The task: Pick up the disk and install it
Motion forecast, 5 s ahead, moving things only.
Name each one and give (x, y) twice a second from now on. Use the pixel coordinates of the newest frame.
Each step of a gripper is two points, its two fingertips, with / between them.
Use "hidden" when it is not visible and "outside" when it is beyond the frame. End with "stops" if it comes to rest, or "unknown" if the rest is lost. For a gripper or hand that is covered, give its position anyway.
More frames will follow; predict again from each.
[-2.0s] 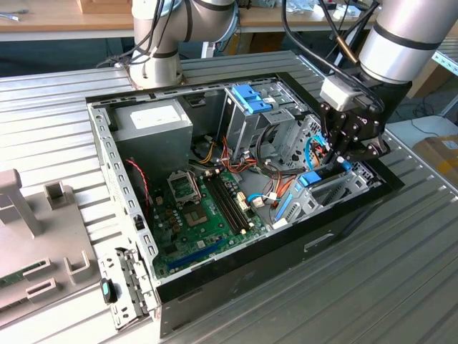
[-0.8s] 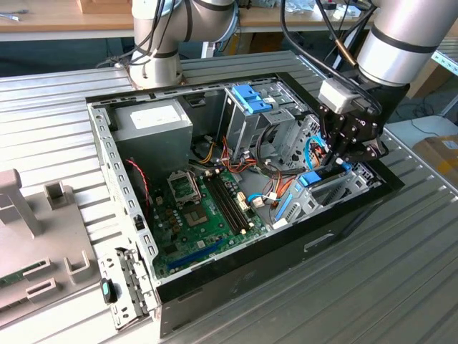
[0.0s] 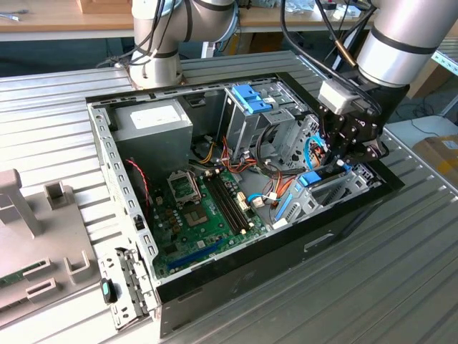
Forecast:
gripper: (329, 163)/(334, 168) (332, 157)/(338, 163) (340, 146)/(346, 151) (341, 145)/(347, 151) (341, 145)/(347, 150) (342, 144)/(348, 149) (342, 143)/(348, 149) stops

